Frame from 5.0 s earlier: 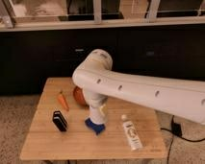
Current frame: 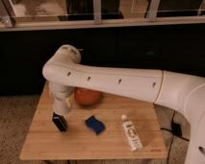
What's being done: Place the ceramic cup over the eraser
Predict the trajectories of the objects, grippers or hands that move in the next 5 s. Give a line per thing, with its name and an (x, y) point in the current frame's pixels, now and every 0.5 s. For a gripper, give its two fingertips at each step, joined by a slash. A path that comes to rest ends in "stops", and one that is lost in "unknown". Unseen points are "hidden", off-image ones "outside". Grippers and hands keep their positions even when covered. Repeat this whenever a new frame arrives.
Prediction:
white ceramic cup: (62, 106) (61, 107) (60, 108) (59, 108) (58, 109) (56, 112) (53, 115) (52, 116) (54, 115) (56, 114) (58, 115)
robot's right gripper: (63, 104)/(58, 101) (62, 105)/(58, 102) (61, 105)/(57, 103) (60, 106)/(56, 103) (60, 106)/(55, 104) (58, 109)/(53, 107) (54, 112)/(49, 111) (52, 114)/(47, 113) (54, 114)/(49, 113) (56, 113)/(50, 112) (57, 114)/(51, 113)

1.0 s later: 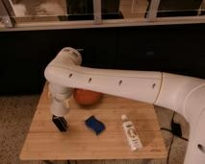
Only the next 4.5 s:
white ceramic cup: (60, 108) (59, 108) (58, 109) (56, 112) (53, 115) (52, 116) (54, 115) (56, 114) (58, 115) (58, 115)
robot's right gripper: (61, 105)/(57, 103) (60, 106)/(56, 103) (60, 106)/(55, 104) (58, 109)/(53, 107) (54, 112)/(49, 111) (52, 114)/(47, 113) (54, 114)/(49, 113) (56, 113)/(50, 112) (57, 114)/(51, 113) (64, 115)/(44, 111)

